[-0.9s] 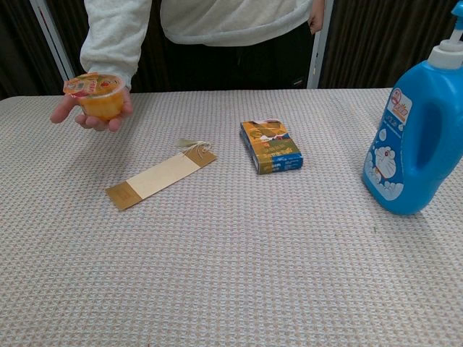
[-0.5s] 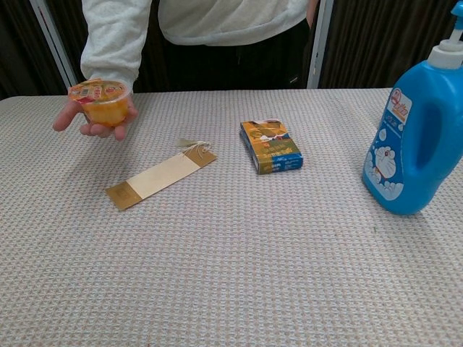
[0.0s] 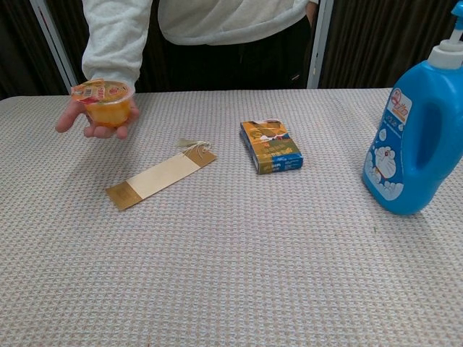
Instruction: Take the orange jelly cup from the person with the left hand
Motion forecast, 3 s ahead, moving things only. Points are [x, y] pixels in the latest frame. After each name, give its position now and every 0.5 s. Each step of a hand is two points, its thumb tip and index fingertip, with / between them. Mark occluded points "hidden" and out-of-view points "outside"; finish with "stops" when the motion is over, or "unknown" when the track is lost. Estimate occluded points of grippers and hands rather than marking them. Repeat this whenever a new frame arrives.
orange jelly cup: [106, 103] [100, 101] [100, 98] [105, 90] [89, 63] [26, 138] [44, 213]
black five-fingered robot hand: outside [16, 114]/[47, 35] [82, 119]/[104, 63] [119, 112]/[131, 69] [110, 86]/[120, 49] [36, 167]/[58, 124] [41, 237]/[81, 178]
person's open hand: [59, 130]/[88, 134] [54, 129]/[83, 138] [50, 128]/[82, 135] [50, 128]/[86, 131] [51, 126]/[90, 136] [51, 123]/[90, 138] [50, 121]/[90, 137]

